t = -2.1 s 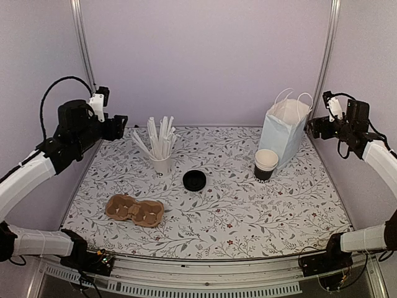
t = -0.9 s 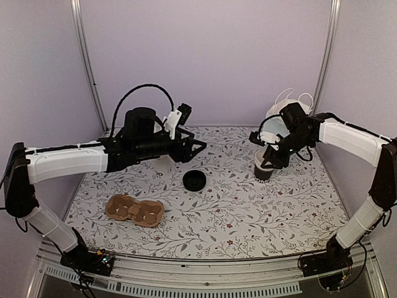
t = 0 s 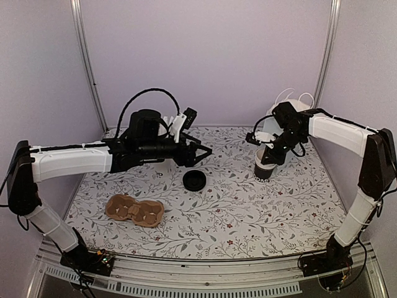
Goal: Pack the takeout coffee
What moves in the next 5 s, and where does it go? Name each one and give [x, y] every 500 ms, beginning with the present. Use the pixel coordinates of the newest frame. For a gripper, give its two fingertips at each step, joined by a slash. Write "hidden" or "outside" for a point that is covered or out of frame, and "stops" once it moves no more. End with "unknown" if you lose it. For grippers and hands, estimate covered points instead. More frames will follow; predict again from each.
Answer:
black paper cup (inner of pair): [265, 163] [265, 163] [260, 165] [251, 161] [253, 167] [254, 166] [259, 161] [265, 155] [263, 153] [255, 153] [264, 157]
black paper cup (outer of pair): [265, 166] [265, 166] [259, 168] [250, 165] [250, 171] [252, 169] [257, 165] [263, 159] [262, 164] [256, 175] [256, 172]
robot's left gripper: [201, 143]/[211, 152] [201, 144]/[212, 153] [201, 144]/[212, 153] [219, 154]/[233, 154] [237, 174]/[248, 169] [242, 173]/[250, 167] [247, 171]/[254, 166] [254, 160]/[259, 156] [253, 160]/[256, 158] [237, 166]/[242, 164] [238, 158]/[250, 156]
robot's right gripper: [262, 163]/[263, 161] [262, 166]/[263, 165] [258, 167]/[258, 167] [253, 161]/[253, 161] [253, 168]/[253, 168] [253, 168]/[253, 168] [259, 167]/[259, 167] [264, 157]/[264, 157] [266, 153]/[266, 153] [257, 155]/[257, 155] [271, 157]/[271, 157]

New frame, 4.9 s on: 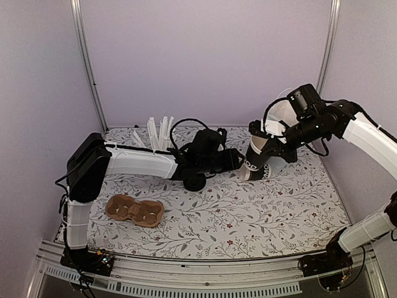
black paper cup (inner of pair): [257, 153] [282, 171] [280, 181] [277, 184] [279, 179] [271, 188] [270, 188] [268, 189] [267, 191] [255, 195] [238, 202]
black paper cup (outer of pair): [256, 173] [257, 170] [257, 170] [256, 171] [254, 165] [236, 143] [213, 146] [207, 150] [209, 151] stops
robot's left gripper: [234, 161]/[244, 159] [239, 163]/[251, 163] [245, 164]/[252, 164] [247, 167]/[252, 166] [248, 163]/[248, 163] [231, 145]/[231, 145] [208, 149]/[208, 149] [207, 156]/[207, 156] [205, 146]/[208, 154] [202, 128]/[208, 139] [183, 153]/[197, 172]
robot's right gripper: [262, 154]/[262, 154] [285, 172]/[285, 172] [283, 183]/[283, 183] [279, 186]/[279, 186] [281, 180]/[281, 180] [272, 188]/[272, 188] [271, 188]/[271, 188] [269, 190]/[269, 190] [268, 192]/[268, 192] [256, 199]/[256, 199] [236, 210]/[236, 210]

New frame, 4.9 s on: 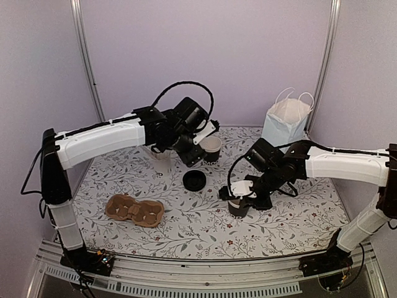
black plastic lid: [194, 180] [194, 180] [194, 180] [194, 180] [194, 180] [194, 180] [194, 180] [195, 180] [194, 165] [214, 139] [224, 121]
robot's left gripper: [187, 139]/[200, 157] [187, 165]/[199, 179] [195, 179]/[202, 188] [195, 179]/[202, 186] [198, 177]/[207, 184] [199, 180]/[206, 185] [200, 183]/[205, 186] [201, 185]/[203, 186] [200, 176]/[201, 176] [222, 142]/[222, 143] [227, 128]/[227, 128]
robot's right gripper: [240, 208]/[240, 208] [240, 215]/[236, 202] [284, 180]/[287, 169] [288, 175]/[292, 165] [287, 176]/[291, 166] [286, 177]/[290, 167] [286, 177]/[289, 167] [286, 177]/[289, 167] [286, 178]/[289, 167] [281, 167]/[284, 153] [258, 132]/[253, 109]

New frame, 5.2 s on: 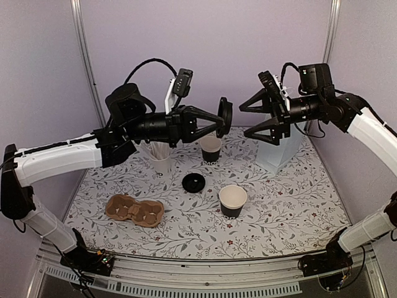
black plastic lid: [224, 117] [213, 114] [206, 114] [203, 114] [202, 114] [204, 121] [211, 144] [222, 165] [228, 178] [232, 187] [232, 193]
robot's left gripper: [222, 121]/[222, 121] [208, 115]/[208, 115] [201, 115]/[201, 115] [199, 113]/[198, 113] [198, 114]/[198, 114] [198, 114]/[194, 116] [175, 114]/[180, 113] [166, 142]/[177, 142] [168, 147]/[179, 148] [167, 152]/[178, 154] [167, 152]/[178, 153]
robot's right gripper: [245, 134]/[241, 109] [229, 129]/[226, 96] [216, 133]/[214, 103] [206, 132]/[207, 103] [205, 129]/[207, 103] [202, 126]/[203, 106] [213, 155]/[214, 134] [227, 175]/[223, 156] [232, 189]/[226, 170] [236, 195]/[228, 177] [237, 199]/[229, 182]

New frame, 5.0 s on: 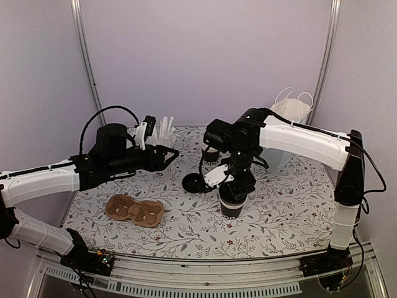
robot's left gripper: [167, 152]/[178, 153] [169, 154]/[180, 155] [169, 154]/[180, 155] [171, 155]/[181, 157] [171, 156]/[182, 158] [172, 157]/[183, 158] [172, 159]/[182, 161] [171, 160]/[182, 162] [171, 161]/[181, 162] [178, 163]/[190, 164] [202, 171]/[213, 172]
robot's right gripper: [237, 199]/[229, 182] [236, 201]/[228, 184] [236, 202]/[228, 185] [239, 202]/[230, 185] [239, 201]/[231, 183] [240, 202]/[232, 184] [240, 202]/[231, 185] [237, 202]/[229, 185] [236, 201]/[226, 180] [243, 196]/[234, 173] [260, 186]/[261, 170]

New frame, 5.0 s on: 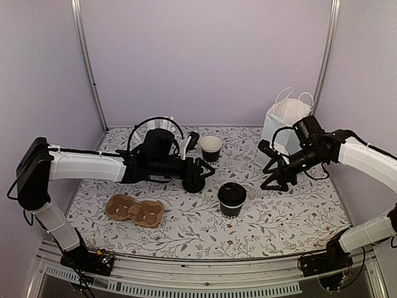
robot's left gripper: [203, 171]/[214, 172] [219, 180]/[230, 182] [224, 188]/[234, 190] [228, 188]/[237, 190] stops
robot's right gripper: [261, 188]/[263, 173] [255, 195]/[257, 187] [250, 200]/[251, 196] [250, 193]/[251, 193] [250, 192]/[250, 194] [250, 196]/[250, 196] [248, 197]/[248, 198] [246, 197]/[246, 197] [246, 193]/[246, 187] [238, 215]/[237, 208] [240, 212]/[239, 206]

